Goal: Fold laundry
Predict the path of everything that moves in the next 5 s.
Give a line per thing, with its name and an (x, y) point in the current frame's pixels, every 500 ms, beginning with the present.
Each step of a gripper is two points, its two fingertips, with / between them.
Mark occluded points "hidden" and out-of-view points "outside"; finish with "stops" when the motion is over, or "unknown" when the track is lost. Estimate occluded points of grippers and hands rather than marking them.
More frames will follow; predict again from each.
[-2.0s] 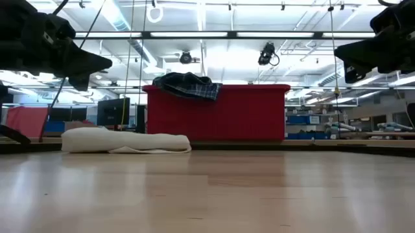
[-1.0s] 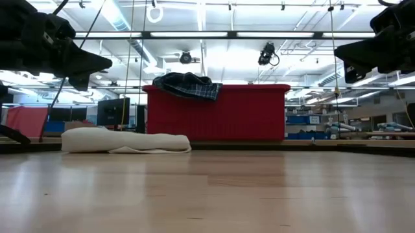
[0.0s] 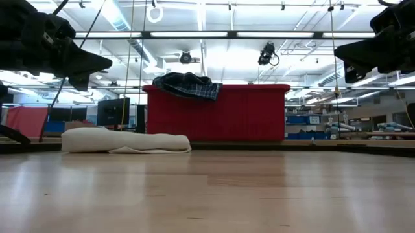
blue plaid pants: (188, 86) (188, 86) (188, 86) (188, 86) (188, 86) (188, 86) (188, 86) (188, 86) (189, 86) (196, 74) (210, 54)
robot's left gripper: (110, 63)/(110, 63) (115, 65)/(115, 64) (114, 65)/(115, 65) (117, 77)/(119, 66) (135, 55)/(139, 43) (146, 52)/(151, 44) (144, 57)/(149, 51) (130, 68)/(137, 63) (135, 84)/(142, 80) (147, 68)/(153, 66) (185, 30)/(190, 28)
robot's right gripper: (337, 53)/(334, 55) (325, 58)/(324, 59) (320, 60)/(320, 61) (318, 55)/(318, 58) (303, 36)/(303, 39) (245, 38)/(248, 43) (219, 49)/(226, 57) (207, 70)/(215, 79) (202, 77)/(206, 82) (206, 27)/(206, 27) outside

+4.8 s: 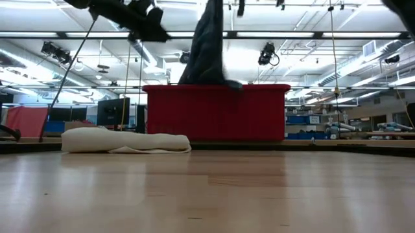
blue plaid pants: (207, 57) (216, 49) (224, 44) (220, 43) (221, 43) (223, 42) (225, 40) (217, 39) (216, 38) (231, 34) (233, 40)
robot's left gripper: (170, 38)/(176, 35) (193, 12)/(199, 8) (204, 9)/(208, 4) (211, 4)/outside (238, 4)/outside (243, 27)/(260, 17) outside outside outside outside outside

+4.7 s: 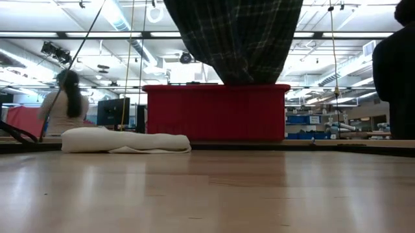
blue plaid pants: (237, 33) (230, 45) (222, 57) (216, 76) (210, 100) (207, 115) (207, 116) (207, 116) (207, 116) (207, 118) (207, 121)

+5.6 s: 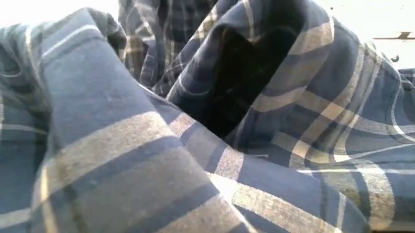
blue plaid pants: (207, 123) (207, 129) (211, 142) (214, 149) (214, 150) (214, 150) (214, 150) (214, 151) (214, 151) (215, 152) (219, 155)
robot's left gripper: outside (134, 27)/(134, 27) (146, 61)/(147, 61) (145, 96)/(153, 99) (138, 76)/(151, 76) (131, 105)/(146, 101) (121, 132)/(140, 124) (112, 154)/(131, 145) (115, 155)/(120, 153) (138, 133)/(138, 133) (129, 90)/(129, 90)
robot's right gripper: outside (253, 7)/(253, 7) (249, 52)/(249, 52) (264, 101)/(269, 101) (262, 89)/(274, 94) (275, 84)/(287, 96) (301, 101)/(316, 117) (319, 136)/(337, 152) (320, 151)/(334, 163) (310, 137)/(310, 138) (324, 122)/(324, 122)

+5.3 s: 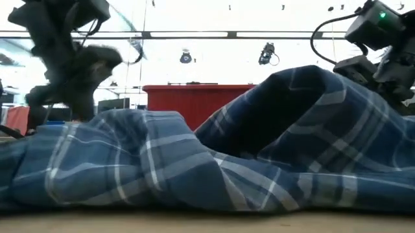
blue plaid pants: (222, 157) (223, 158) (224, 158) (224, 158) (224, 157) (217, 153) (201, 143) (191, 136) (201, 135) stops
robot's left gripper: (86, 130)/(86, 130) (78, 111)/(82, 109) (67, 94)/(75, 82) (41, 111)/(40, 96) (48, 111)/(53, 76) (21, 197)/(26, 180) outside outside outside (109, 75)/(120, 58) (151, 98)/(162, 90)
robot's right gripper: (361, 141)/(361, 141) (344, 121)/(352, 128) (349, 103)/(359, 110) (328, 91)/(340, 108) outside (302, 153)/(310, 173) outside outside (339, 91)/(339, 106) (255, 94)/(261, 106) (248, 96)/(256, 105)

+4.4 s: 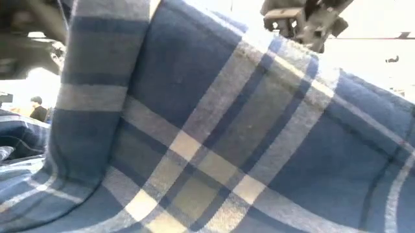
robot's left gripper: (80, 77)/(92, 56) (149, 95)/(159, 86) (164, 124)/(173, 116) (159, 139)/(169, 136) (178, 107)/(178, 106) (205, 74)/(205, 73) (212, 74)/(212, 74) (219, 68)/(219, 69) (188, 78)/(191, 75) (112, 95)/(126, 81) (26, 121)/(44, 102)
robot's right gripper: (263, 94)/(268, 107) (247, 94)/(255, 103) (252, 99)/(259, 106) (255, 98)/(262, 106) (249, 93)/(254, 101) (225, 62)/(229, 72) (219, 65)/(218, 64) (221, 70)/(220, 70) (227, 78)/(227, 78) (239, 65)/(239, 65) (243, 64)/(243, 64)

